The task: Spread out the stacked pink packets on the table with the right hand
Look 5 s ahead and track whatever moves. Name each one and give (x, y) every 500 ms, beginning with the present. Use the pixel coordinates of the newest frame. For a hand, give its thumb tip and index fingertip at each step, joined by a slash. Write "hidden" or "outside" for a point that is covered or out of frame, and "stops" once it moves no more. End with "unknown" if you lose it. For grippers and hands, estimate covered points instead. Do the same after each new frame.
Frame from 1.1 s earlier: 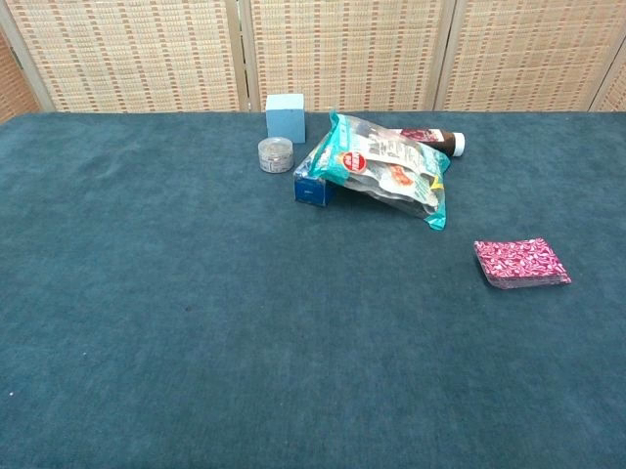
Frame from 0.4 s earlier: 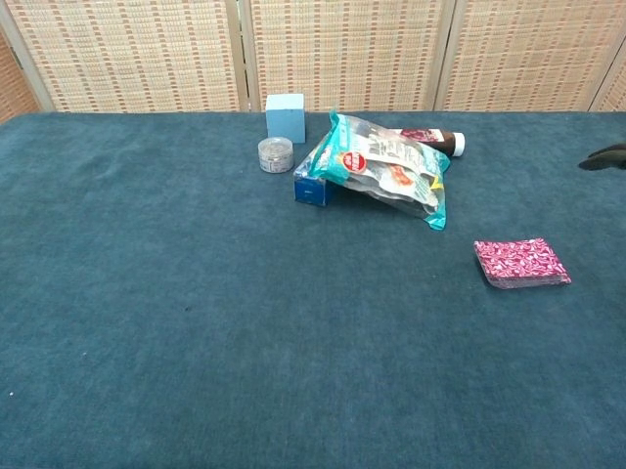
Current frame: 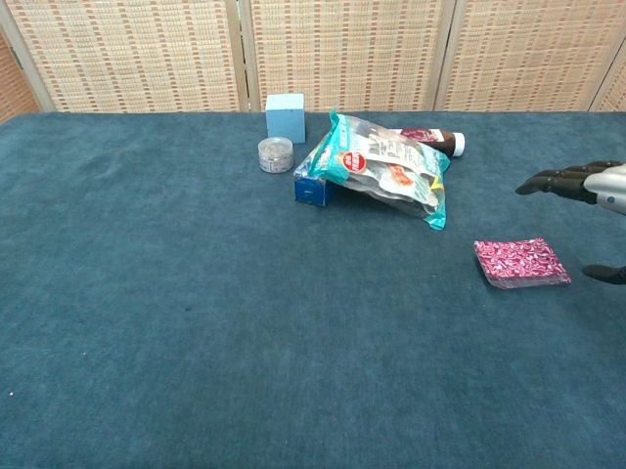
pink patterned card packet: (520, 259) (520, 259) (520, 259) (520, 259) (520, 259) (521, 260) (520, 260) (518, 256) (516, 249) (489, 256) (449, 280)
silver and black robot hand: (583, 271)/(516, 191) (560, 280)/(499, 210) (546, 282)/(491, 224) (538, 284)/(492, 237) (535, 283)/(492, 241) (531, 283)/(493, 244) (528, 281)/(494, 244) (525, 278)/(493, 240) (521, 271)/(492, 232) (494, 279)/(462, 238) (460, 306)/(416, 251)

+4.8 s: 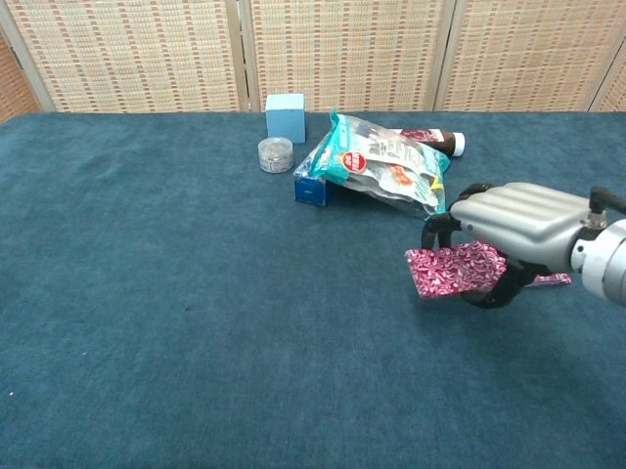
pink patterned card packet: (458, 270) (432, 301) stops
pink patterned card packet: (520, 263) hidden (520, 263) (520, 263) (520, 263) (521, 265) (522, 265) (522, 263) (522, 259) (521, 259) (544, 329)
silver and black robot hand: (462, 295)/(426, 251) (458, 326)/(394, 251) (521, 274)/(461, 200) (534, 286)/(476, 216) (537, 294)/(487, 238) (529, 293)/(490, 250) (526, 289)/(492, 251) (522, 286)/(491, 248) (521, 282)/(492, 242) (523, 284)/(488, 240) (550, 361)/(497, 310)

